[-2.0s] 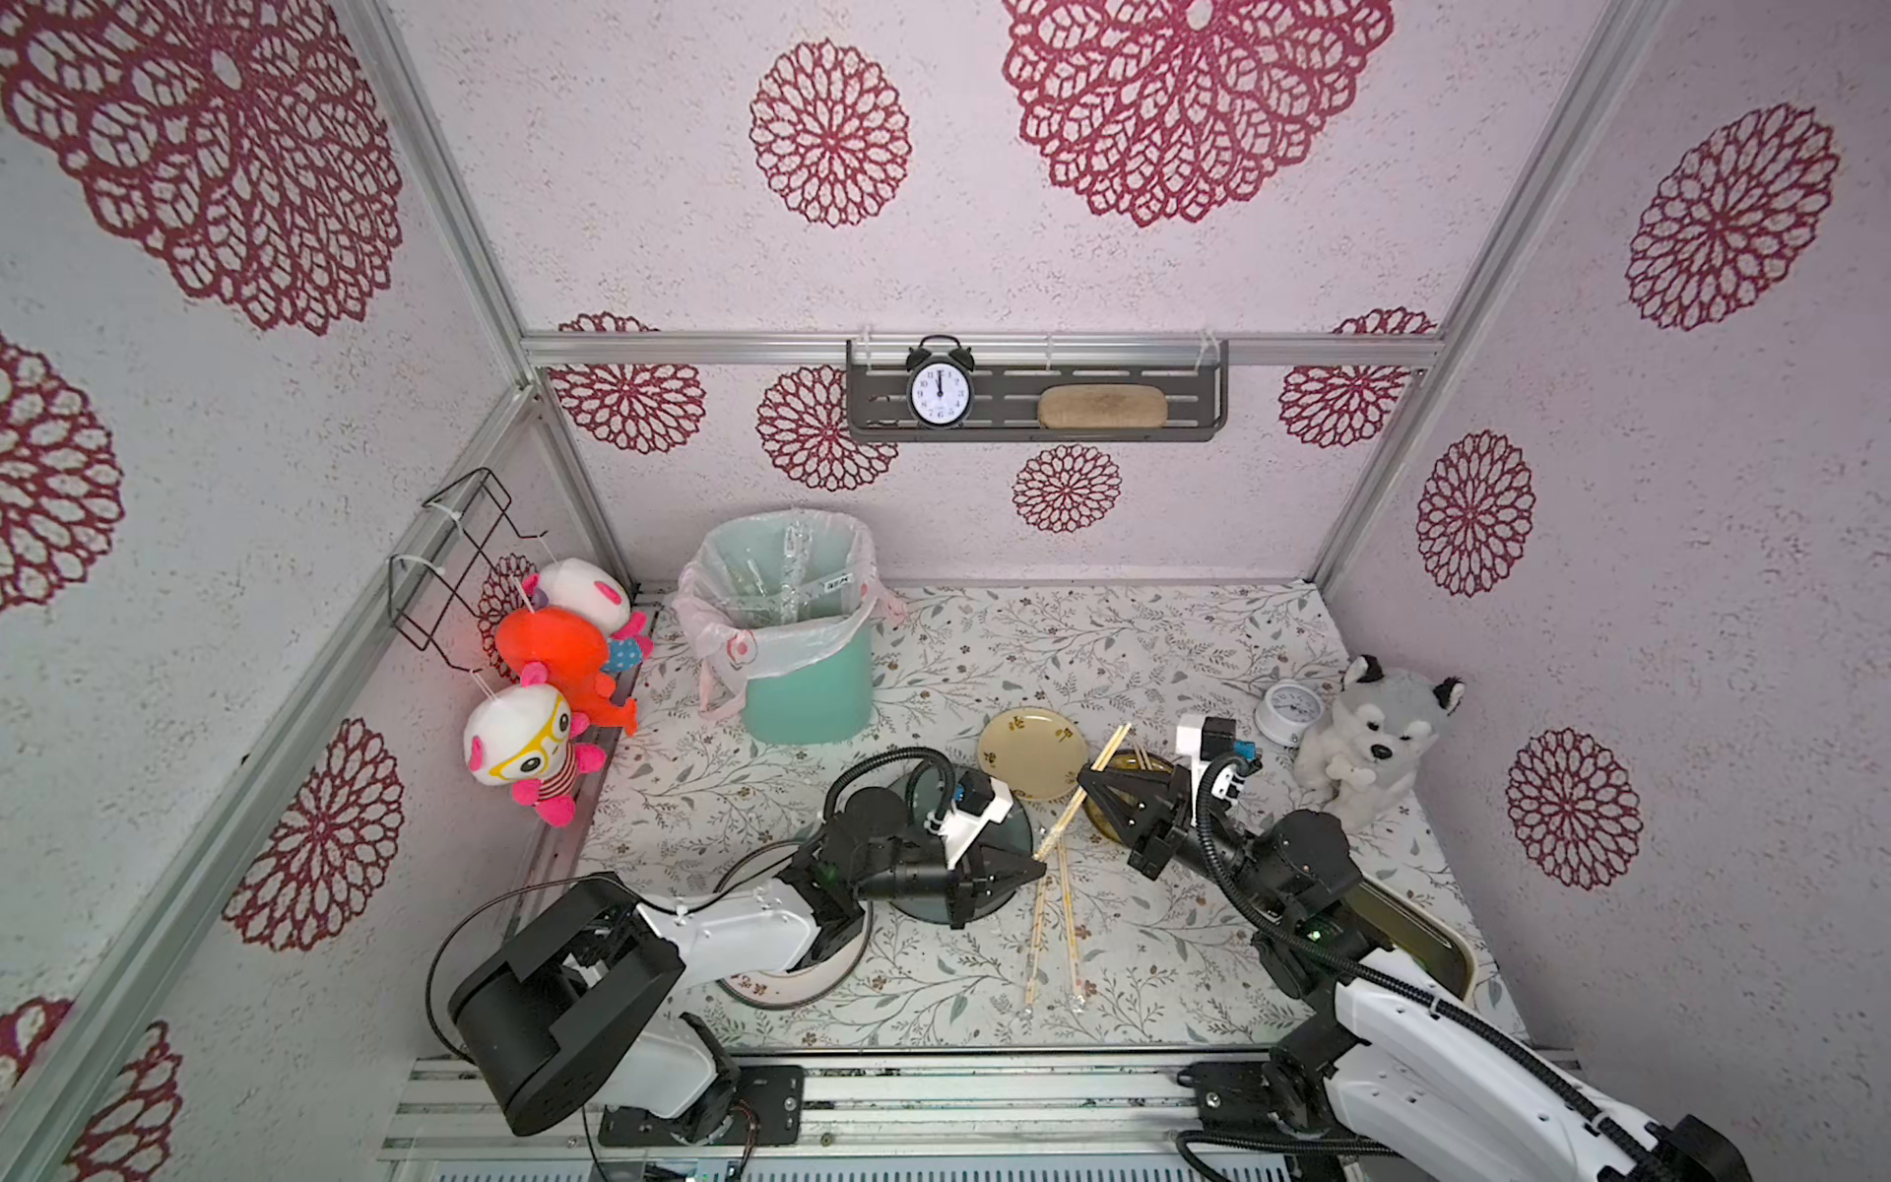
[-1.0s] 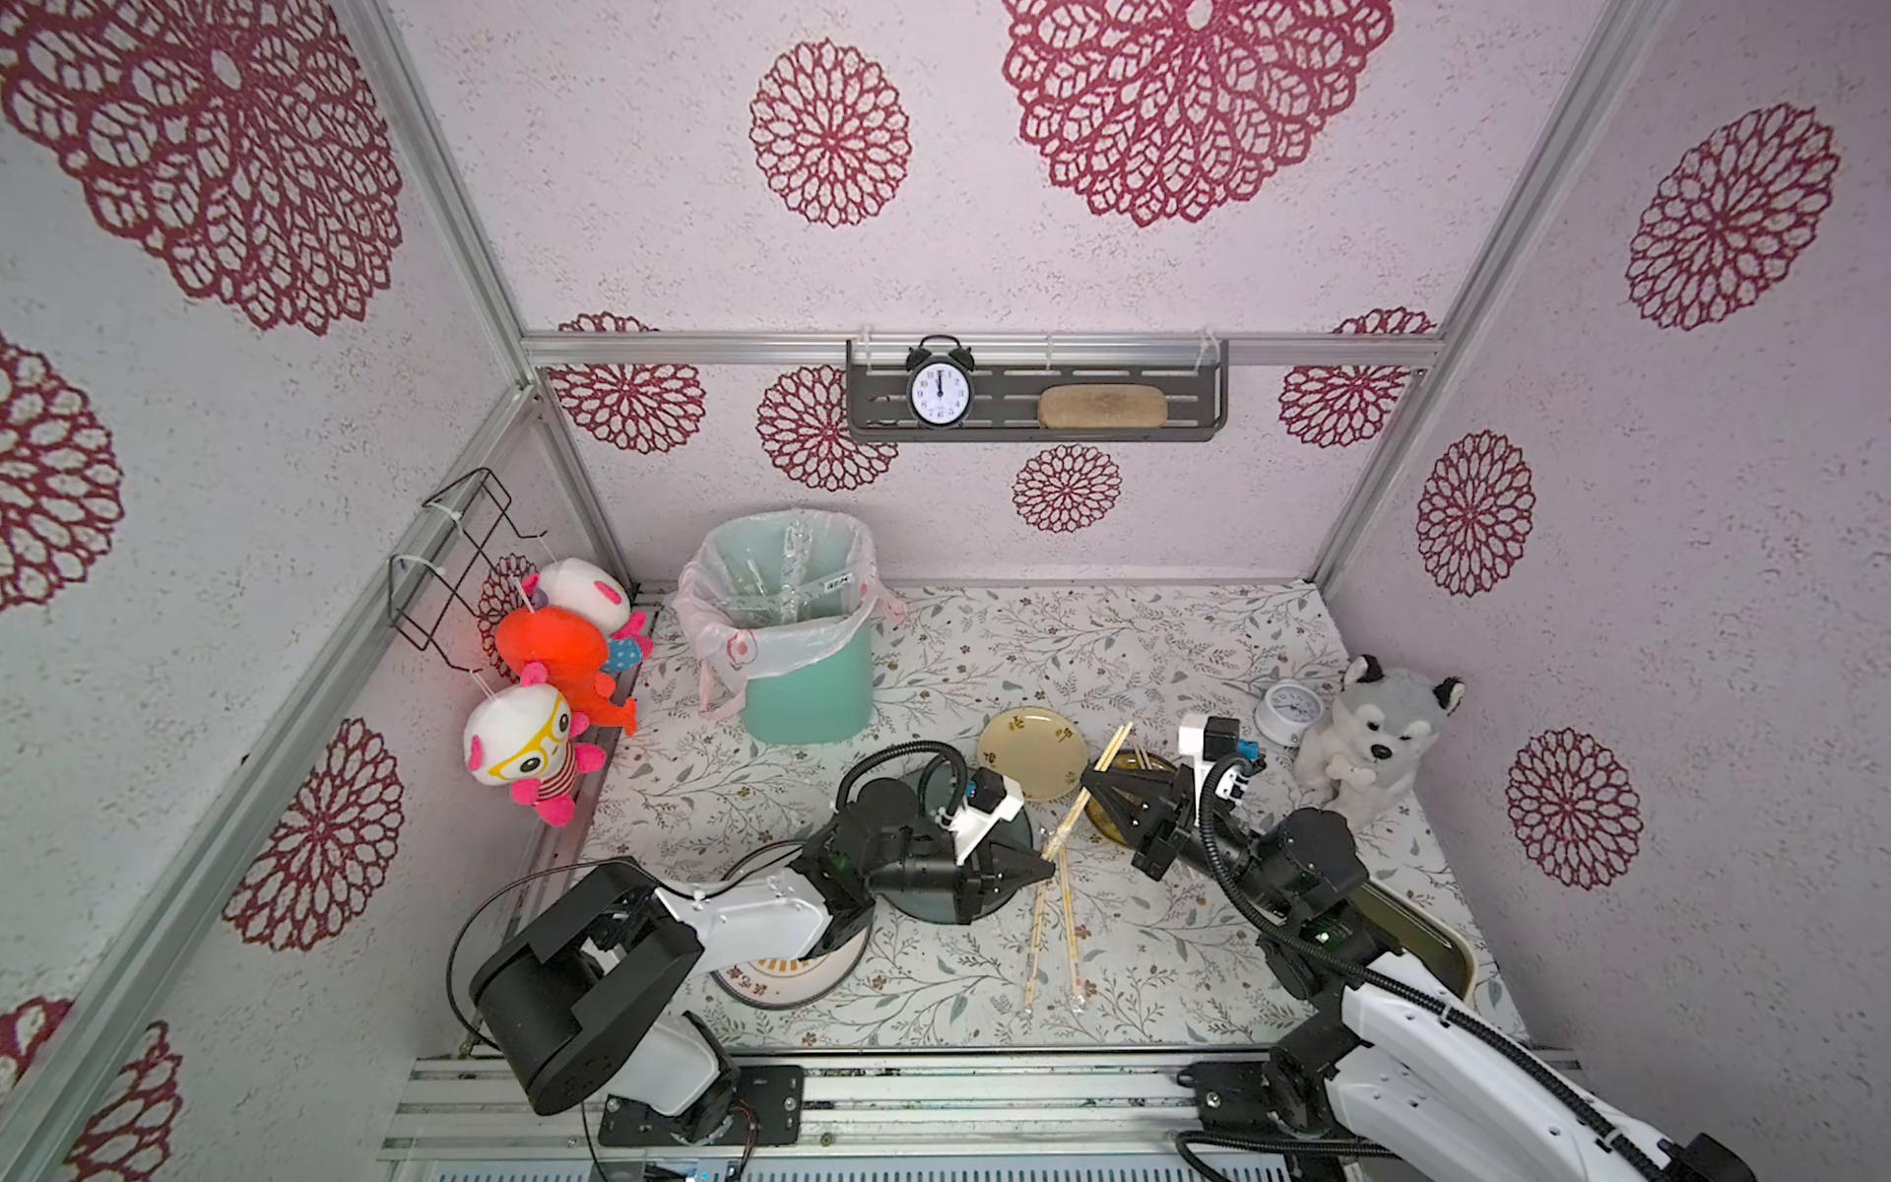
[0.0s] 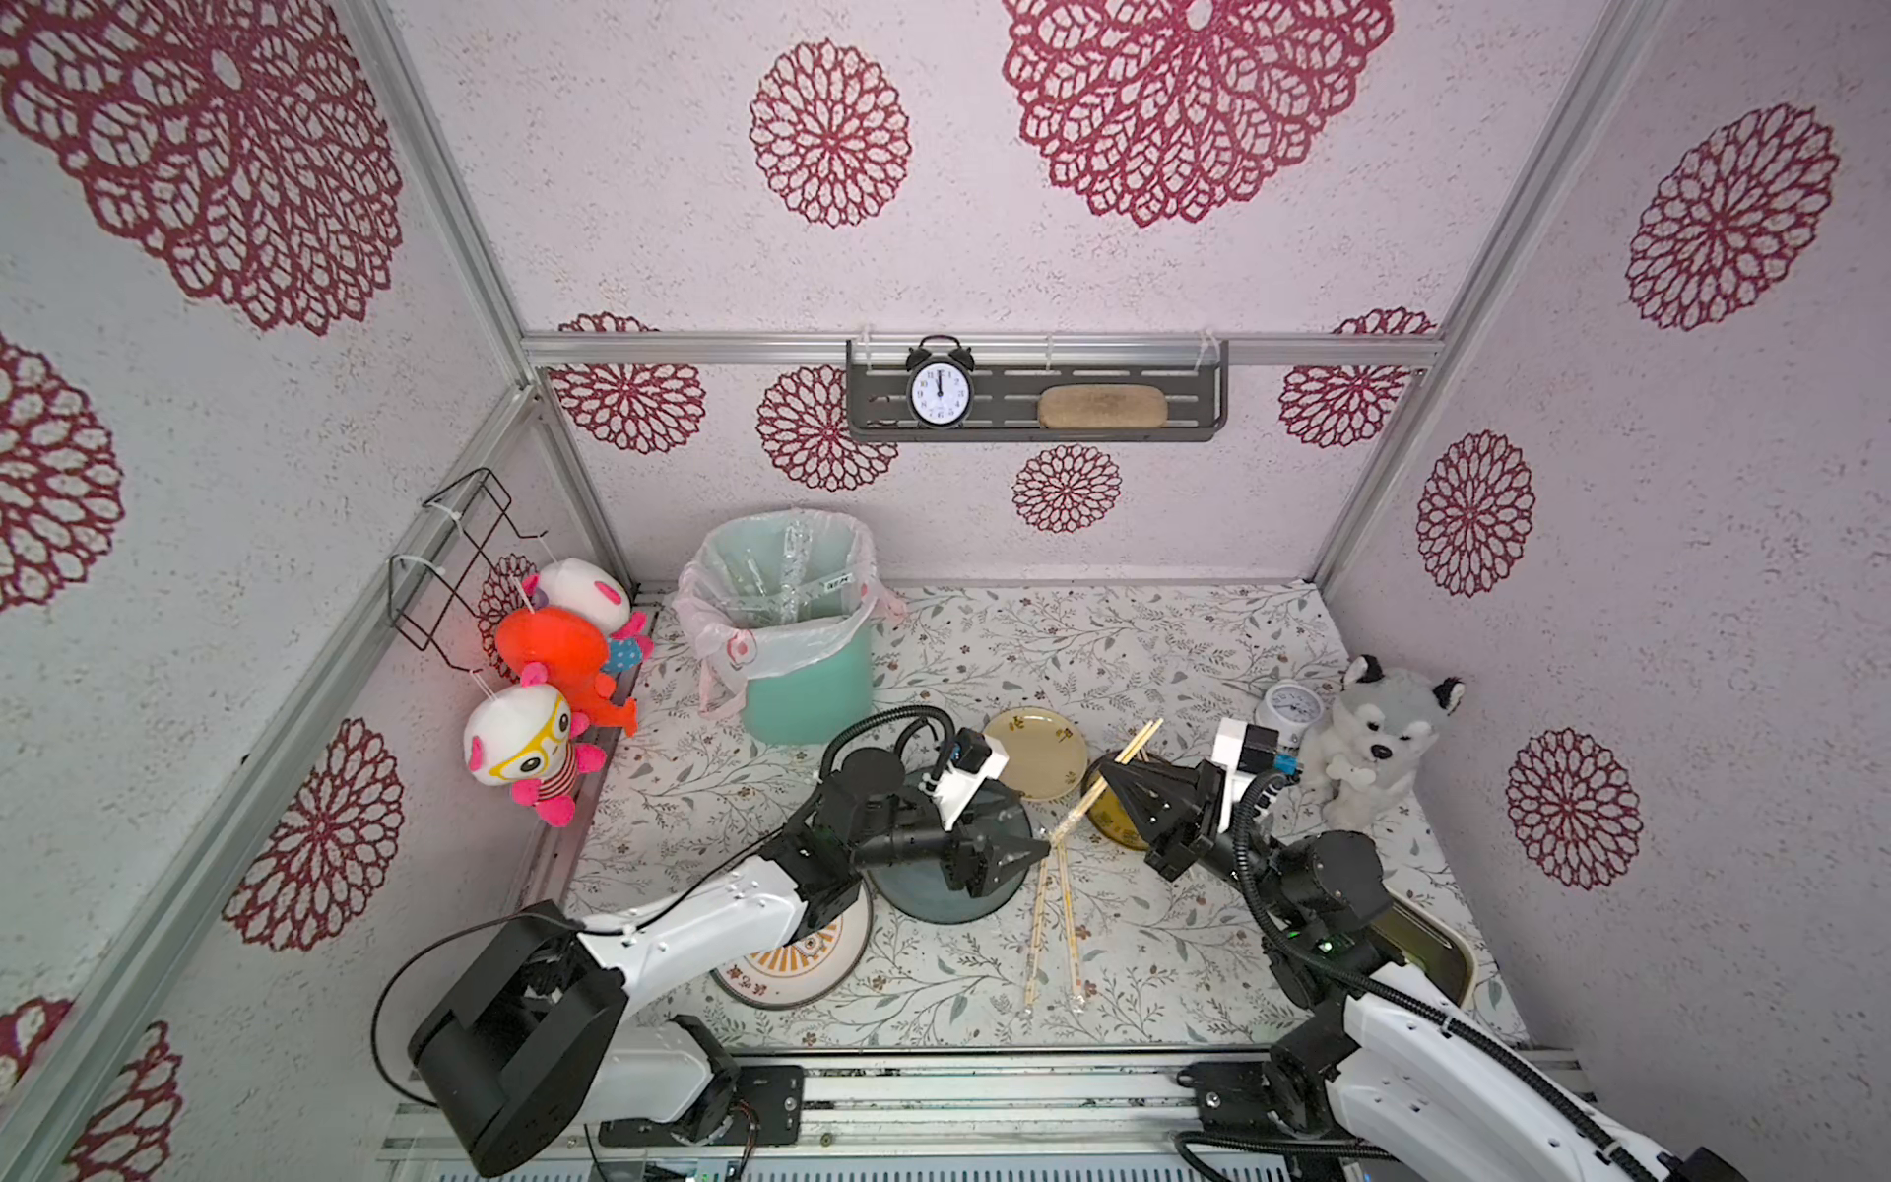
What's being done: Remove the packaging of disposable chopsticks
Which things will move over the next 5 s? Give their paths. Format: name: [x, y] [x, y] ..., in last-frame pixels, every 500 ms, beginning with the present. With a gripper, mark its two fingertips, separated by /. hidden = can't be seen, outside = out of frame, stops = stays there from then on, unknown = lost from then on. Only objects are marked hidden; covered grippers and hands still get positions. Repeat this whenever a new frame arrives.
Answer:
wooden chopsticks: [1102, 783] [1117, 783] [1117, 777] [1113, 776] [1108, 779] [1105, 781] [1105, 788] [1113, 789] [1132, 774] [1137, 745] [1063, 746]
clear plastic wrapper: [1064, 827] [1087, 810] [1094, 803] [1092, 801] [1089, 803] [1086, 809] [1077, 822] [1071, 834] [1026, 826] [937, 782] [901, 728]
robot's left gripper: [1020, 800]/[1047, 851] [1071, 765]/[1096, 825] [1096, 820]/[1097, 822] [1088, 825]/[1089, 829] [1086, 826]/[1087, 830] [1081, 821]/[1088, 848] [1068, 862]/[1069, 865] [1063, 869]/[1064, 873] [1037, 894]/[1038, 895] [929, 797]/[930, 798] [902, 690]/[904, 691]
robot's right gripper: [1104, 763]/[1105, 761] [1109, 775]/[1110, 772] [1106, 770]/[1107, 768] [1117, 780]/[1130, 754] [1096, 767]/[1100, 759] [1102, 766]/[1102, 764] [1111, 764]/[1111, 763] [1104, 770]/[1105, 768] [1136, 763]/[1137, 761] [1151, 705]/[1153, 704] [1045, 676]/[1047, 676]

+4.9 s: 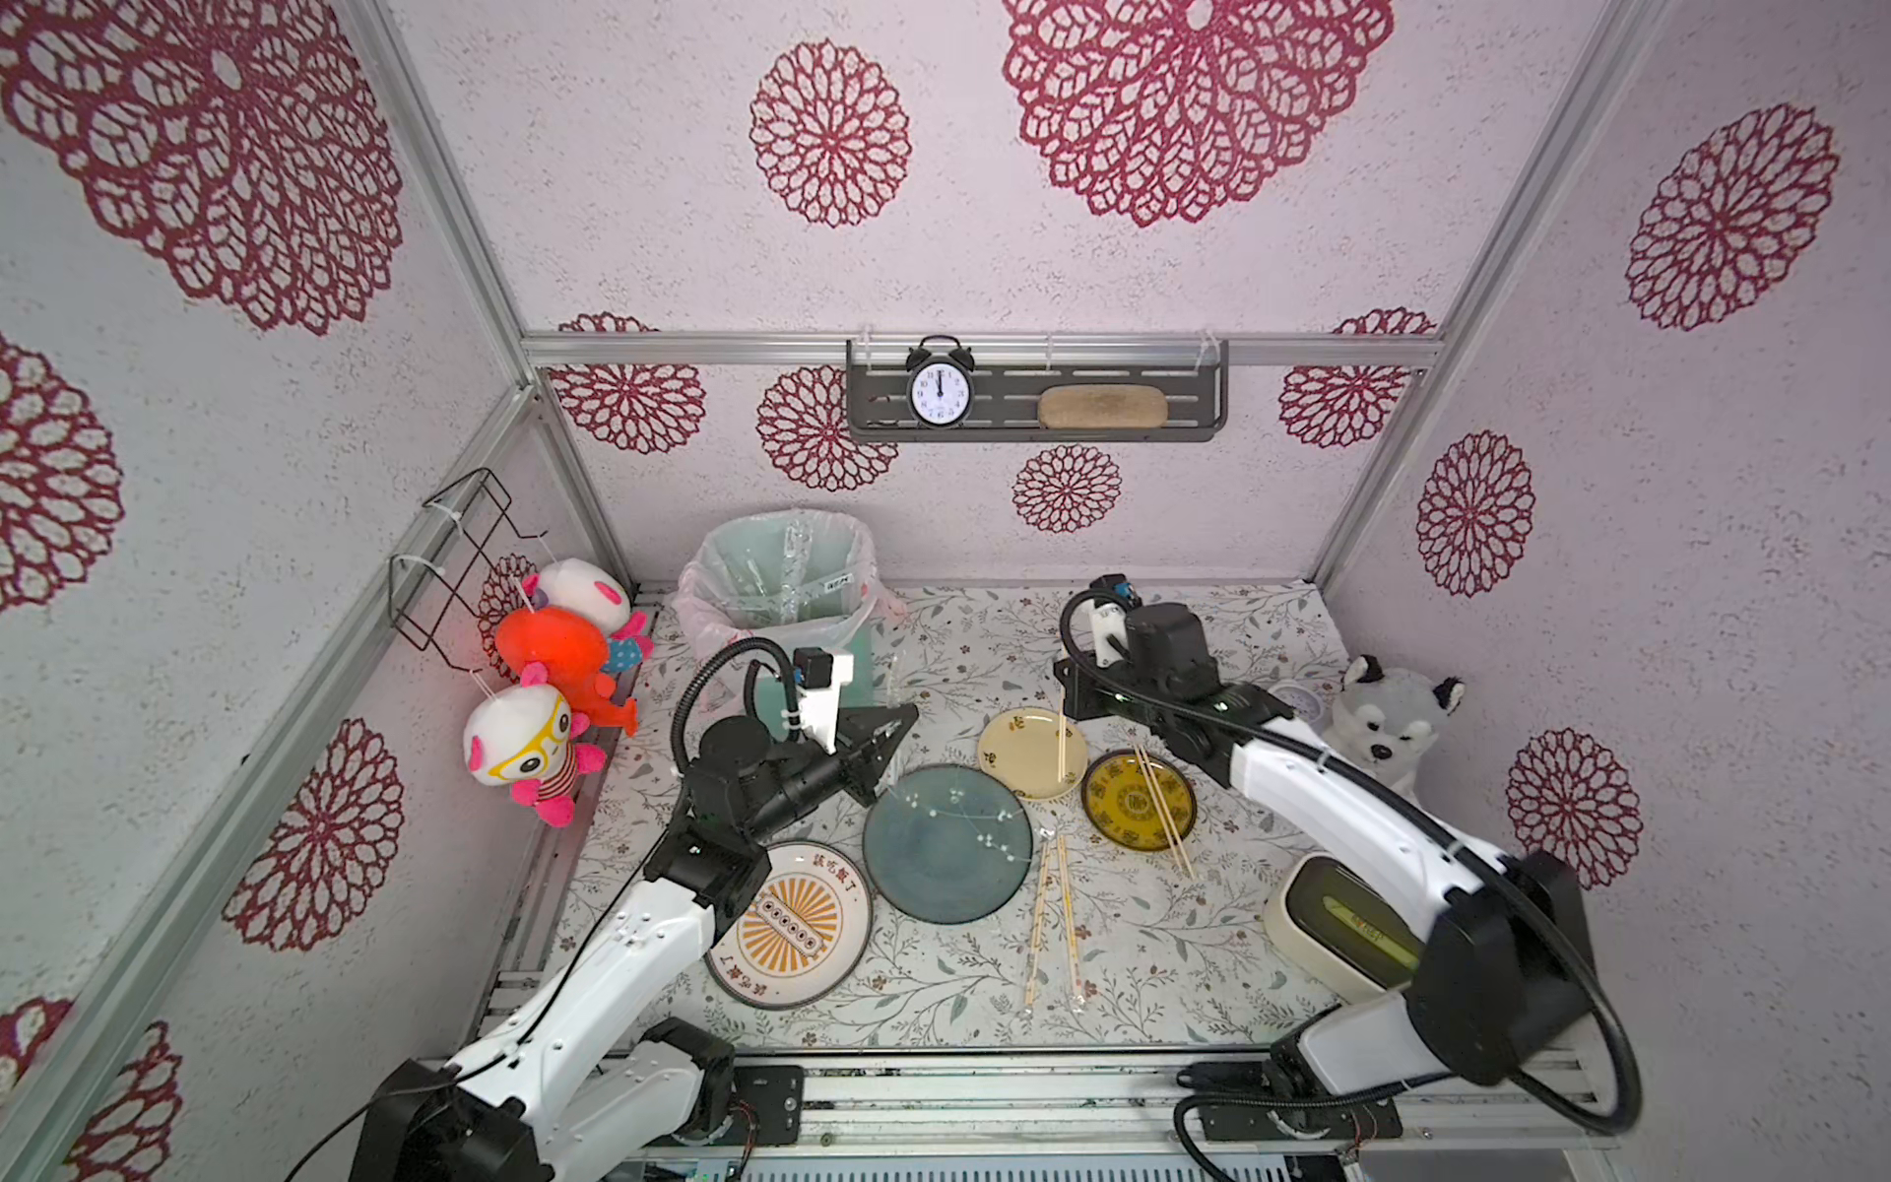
clear plastic wrapper: [901, 730] [900, 722] [899, 715] [898, 709] [898, 709] [898, 709] [898, 709] [897, 706] [868, 651] [772, 496] [792, 582]
robot's left gripper: [914, 711]/[915, 712] [899, 694]/[900, 695] [903, 703]/[905, 704] [907, 706]/[908, 707] [905, 709]/[907, 710] [904, 710]/[906, 711] [906, 712]/[907, 713] [905, 712]/[907, 713] [872, 672]/[874, 673] [762, 523]/[764, 523] [720, 569]/[796, 559]
robot's right gripper: [1056, 668]/[1058, 667] [1029, 711]/[1031, 711] [1028, 735]/[1030, 734] [1030, 737]/[1038, 734] [1031, 740]/[1039, 737] [1031, 752]/[1044, 747] [1037, 750]/[1048, 747] [1032, 751]/[1048, 746] [1011, 733]/[1062, 716] [1030, 712]/[1089, 695] [1041, 718]/[1101, 702]

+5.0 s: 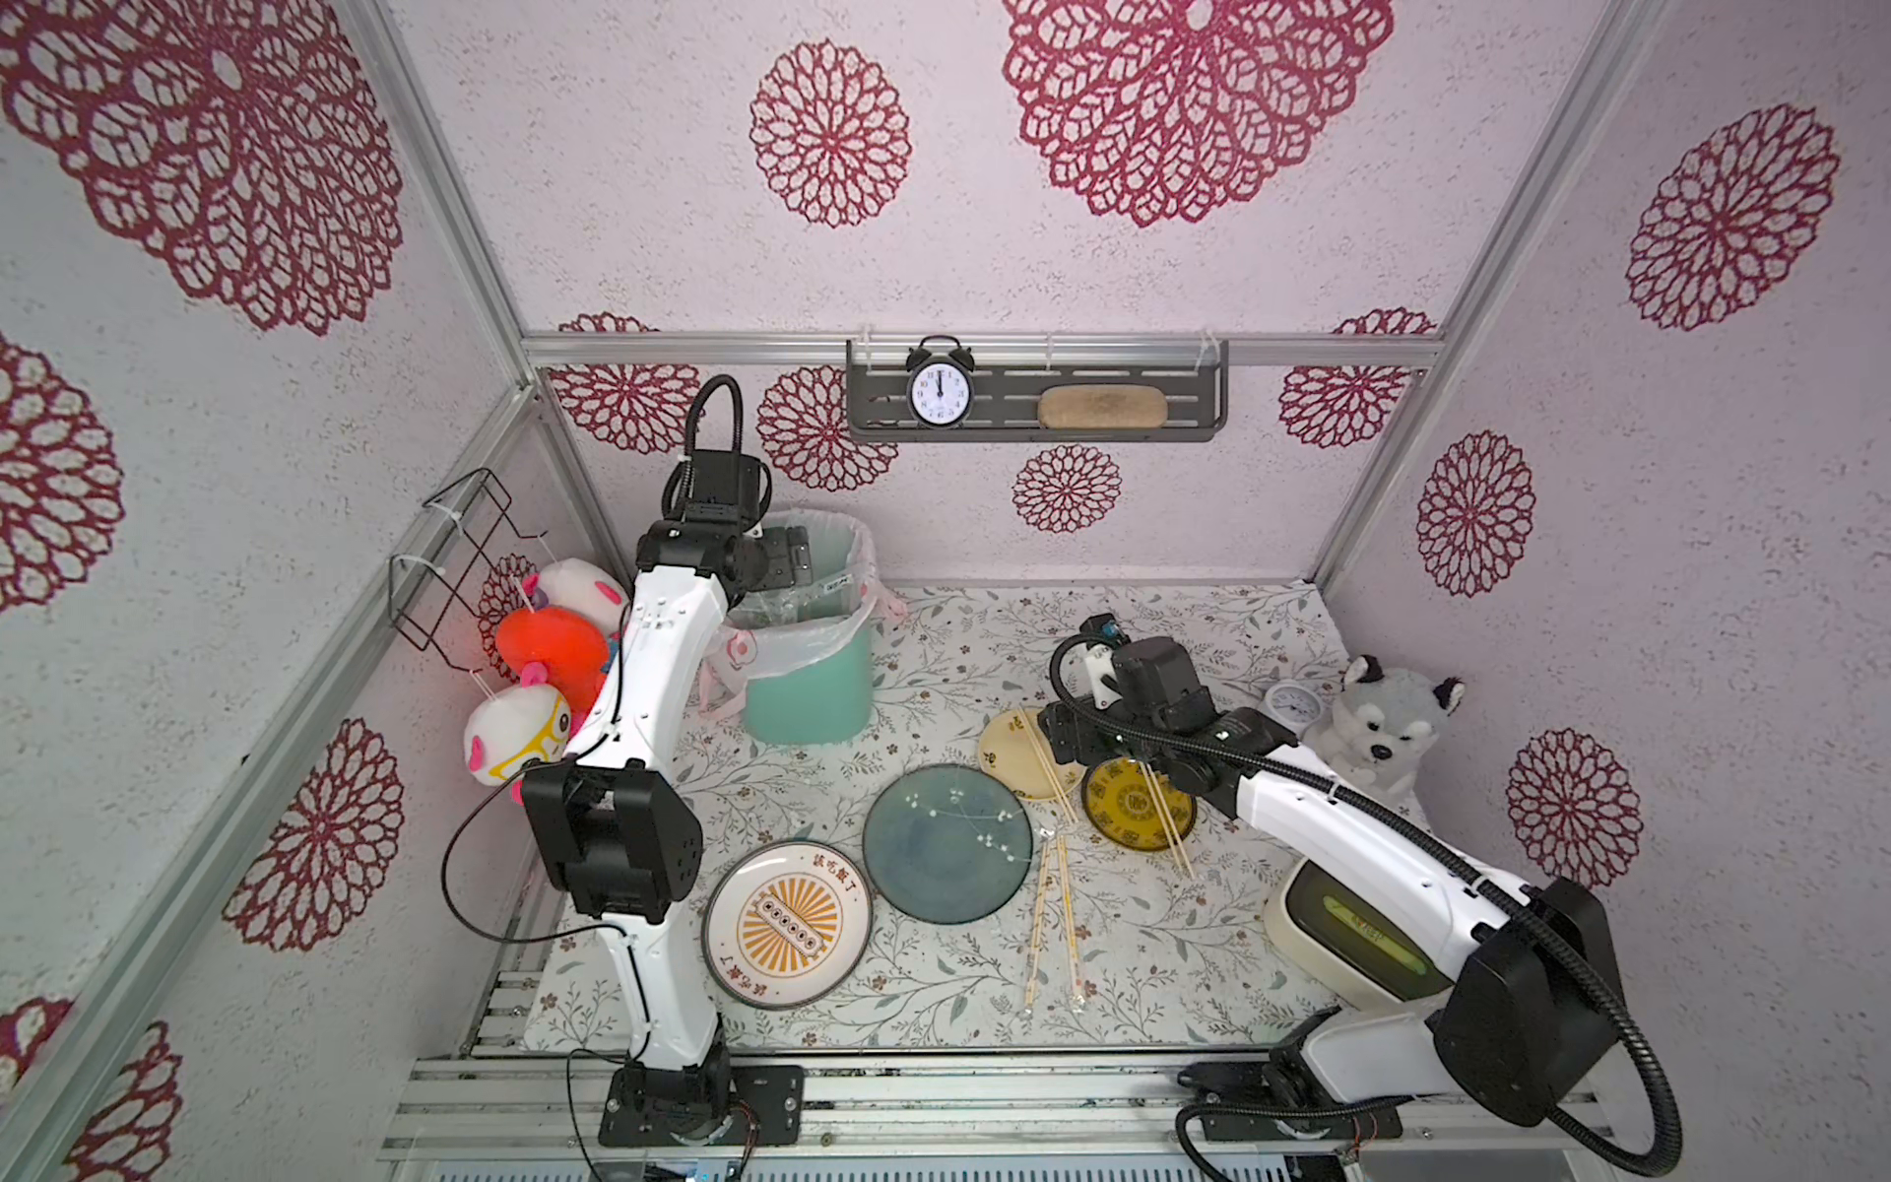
wrapped wooden chopsticks: [1070, 925] [1070, 925] [1070, 925] [1070, 925] [1070, 924] [1076, 917] [1092, 911] [1087, 913] [1024, 848] [960, 833] [963, 836]
robot's left gripper: [720, 569]/[796, 559] [754, 583]/[835, 577] [928, 738]/[978, 772] [937, 806]/[986, 842] [954, 808]/[1001, 845] [949, 814]/[996, 853] [944, 813]/[992, 853] [925, 806]/[977, 842] [916, 767]/[963, 800] [935, 750]/[974, 777] [963, 774]/[968, 781]
robot's right gripper: [1041, 718]/[1101, 702] [1042, 752]/[1108, 734] [1068, 826]/[1134, 819] [1061, 909]/[1105, 899] [1057, 909]/[1078, 905] [1061, 903]/[1077, 900] [1088, 907]/[1091, 907] [1085, 900]/[1087, 900] [1010, 827]/[1012, 826] [955, 832]/[956, 830] [958, 834]/[958, 832]

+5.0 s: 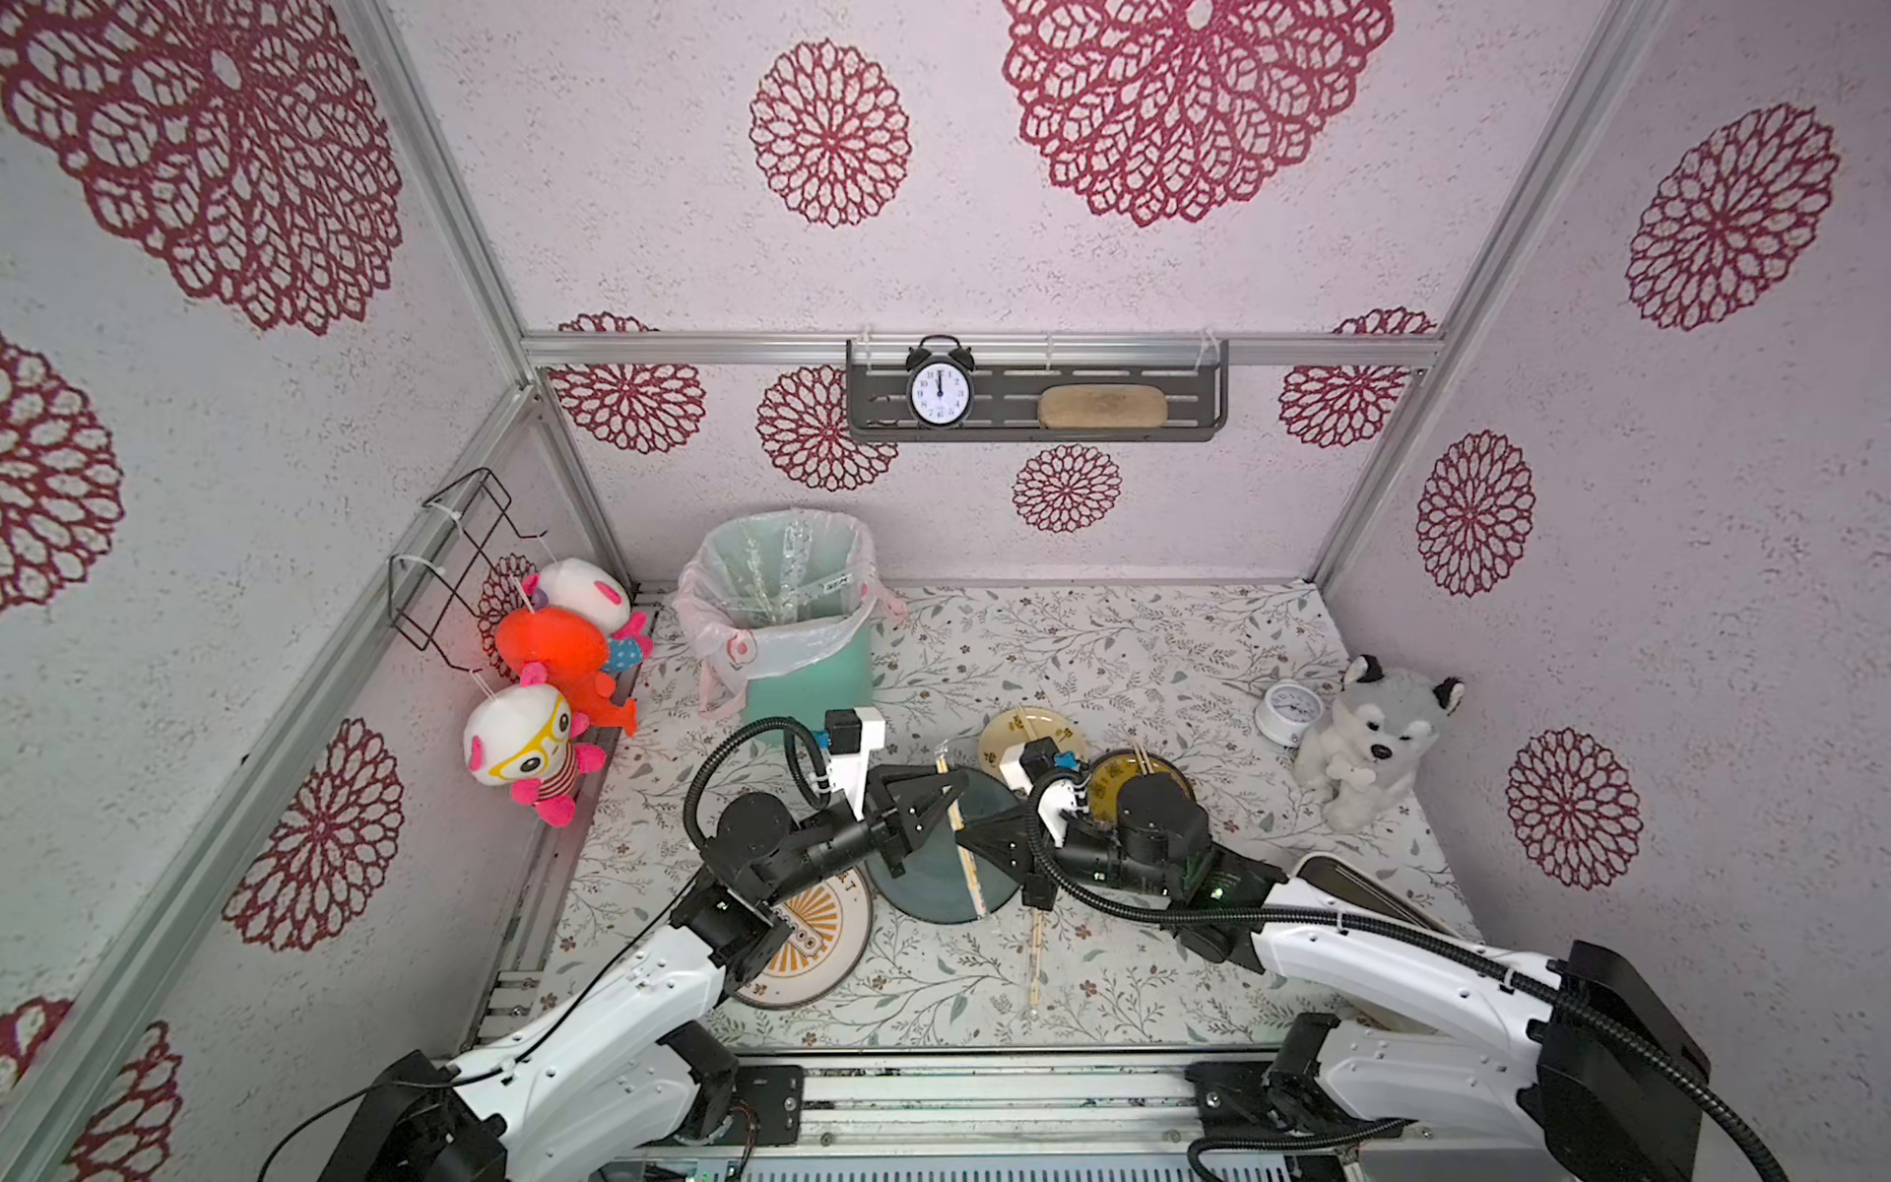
robot's left gripper: [963, 774]/[968, 781] [964, 771]/[966, 773] [974, 754]/[976, 757] [983, 765]/[985, 768] [975, 752]/[995, 788] [979, 755]/[980, 757] [981, 773]/[983, 777] [986, 811]/[989, 819] [964, 738]/[978, 767] [980, 754]/[982, 758] [987, 783]/[991, 789]
robot's right gripper: [958, 834]/[958, 832] [951, 842]/[958, 825] [967, 878]/[975, 859] [965, 874]/[968, 863] [969, 874]/[970, 871] [968, 878]/[969, 875] [969, 881]/[970, 878] [962, 861]/[963, 858] [960, 858]/[961, 855] [962, 861]/[963, 858] [970, 880]/[971, 877]

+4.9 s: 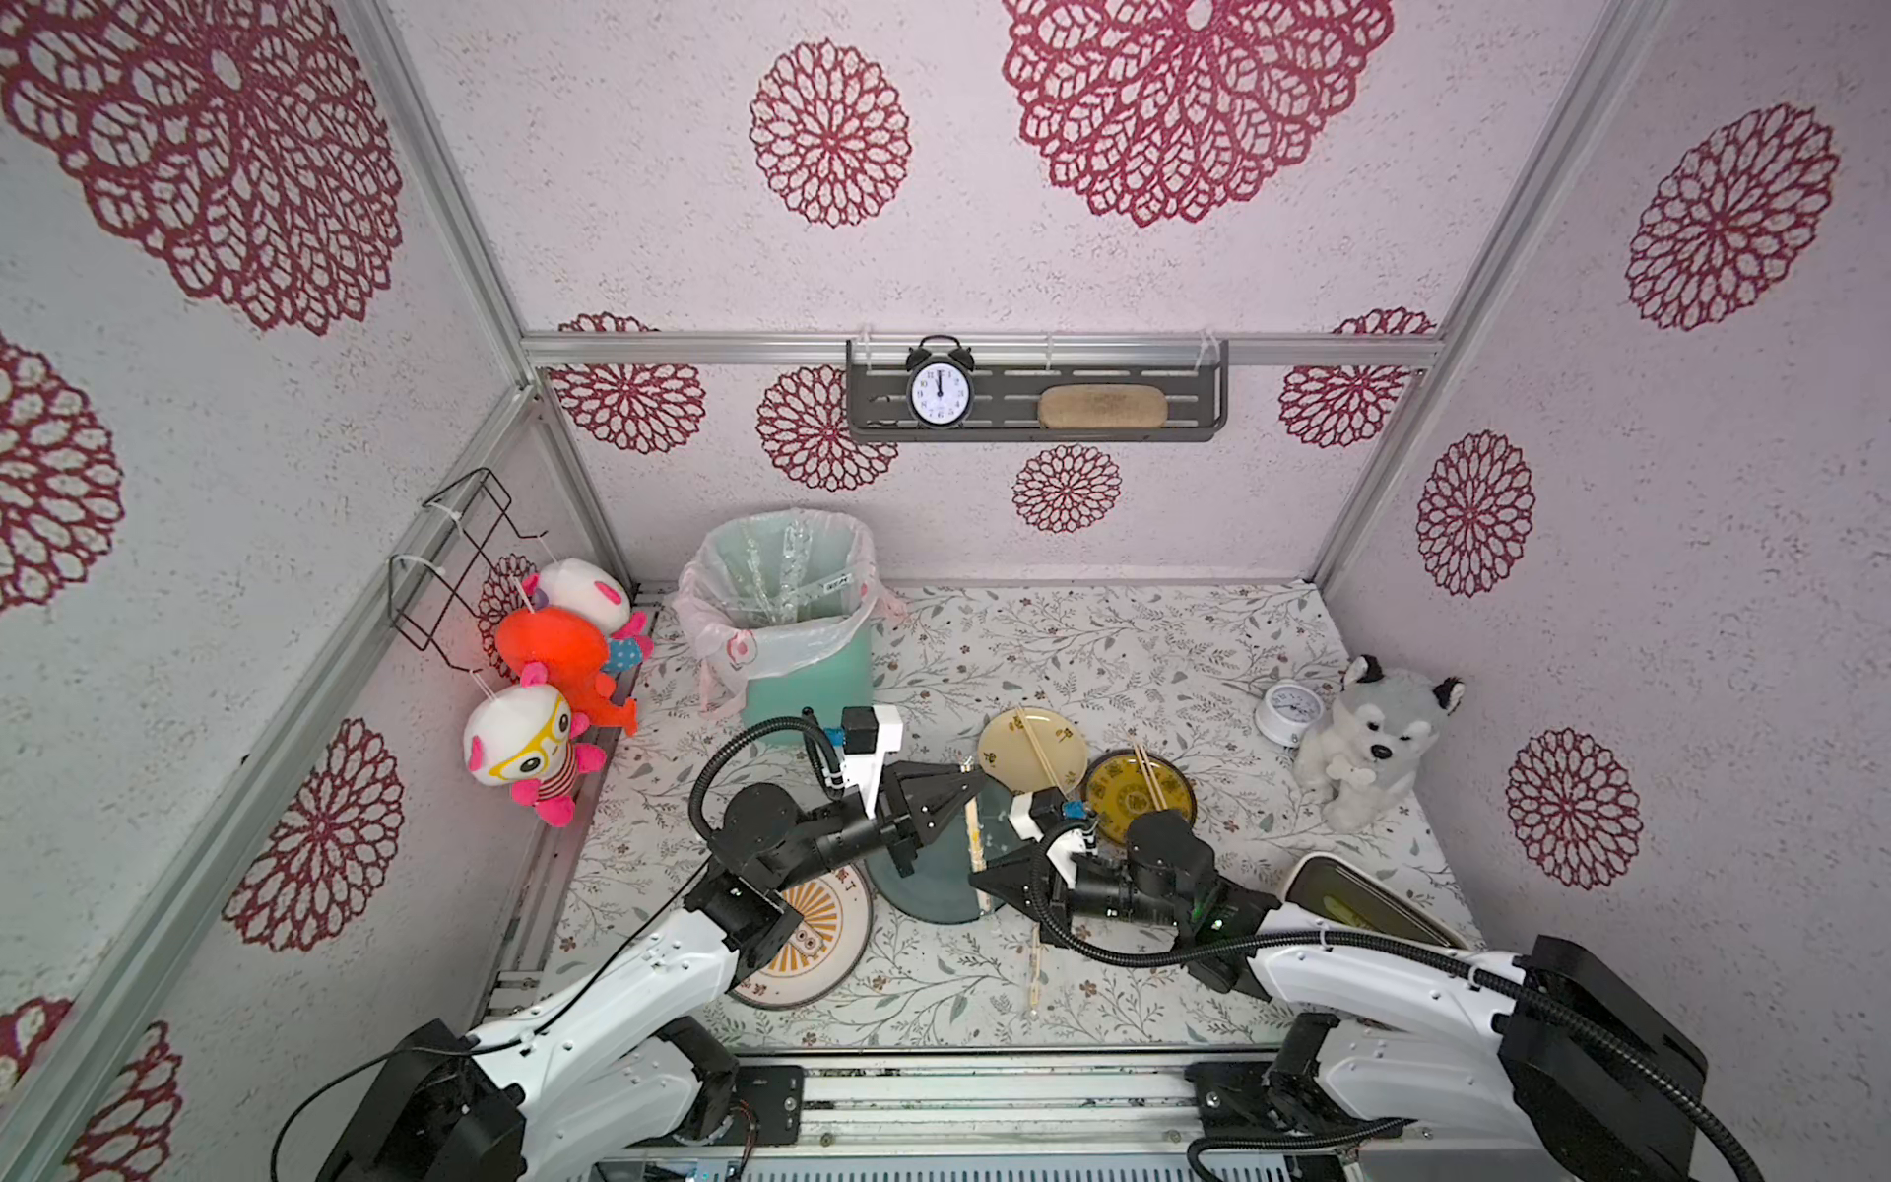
wrapped wooden chopsticks: [975, 833] [975, 818] [973, 812] [972, 813] [972, 828] [977, 838] [979, 834] [981, 811] [997, 806] stops
robot's left gripper: [984, 778]/[986, 782] [997, 818]/[1001, 826] [961, 739]/[982, 779] [981, 754]/[984, 759] [980, 778]/[982, 782] [985, 797]/[988, 802] [997, 804]/[1000, 809] [995, 825]/[998, 831] [975, 775]/[1000, 825] [1002, 767]/[1011, 791] [1010, 794]/[1012, 800]
robot's right gripper: [970, 877]/[970, 874] [968, 861]/[969, 858] [965, 854]/[966, 850] [965, 853]/[966, 850] [969, 868]/[970, 865] [975, 883]/[976, 880] [980, 884]/[981, 881] [977, 847]/[978, 844] [994, 844]/[995, 840] stops

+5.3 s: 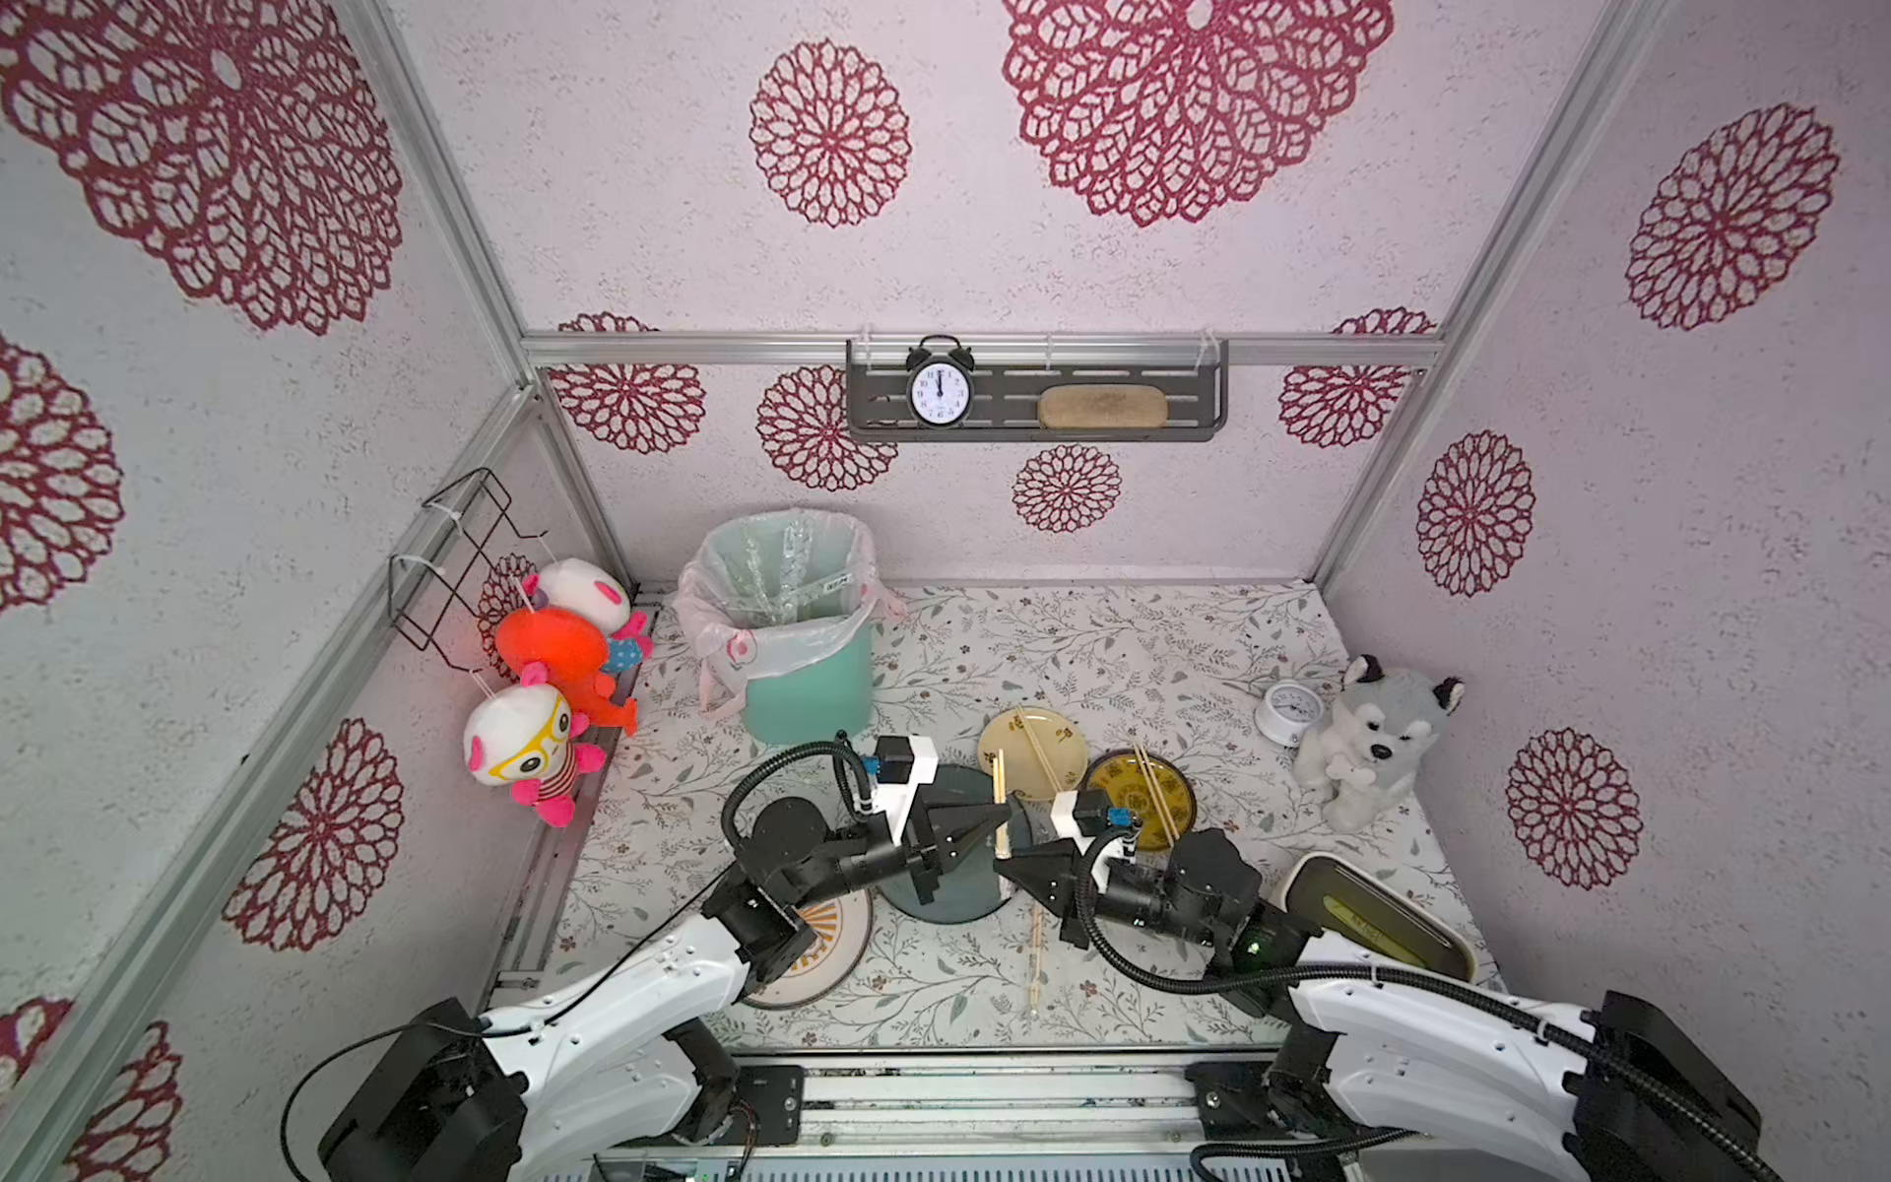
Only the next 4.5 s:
robot's left gripper: [1008, 812]/[1010, 816] [1014, 845]/[1018, 854] [1003, 838]/[1011, 856] [1001, 821]/[1022, 877] [1021, 813]/[1027, 830] [1014, 810]/[1017, 815] [1018, 858]/[1019, 863] [1003, 850]/[1003, 856] stops
robot's right gripper: [994, 862]/[995, 859] [998, 862]/[998, 859] [995, 857]/[996, 854] [998, 847]/[998, 844] [995, 849]/[996, 846] [991, 869]/[1001, 836] [1012, 820]/[1024, 785] [996, 840]/[1014, 779] [983, 828]/[996, 770] [975, 812]/[979, 786]

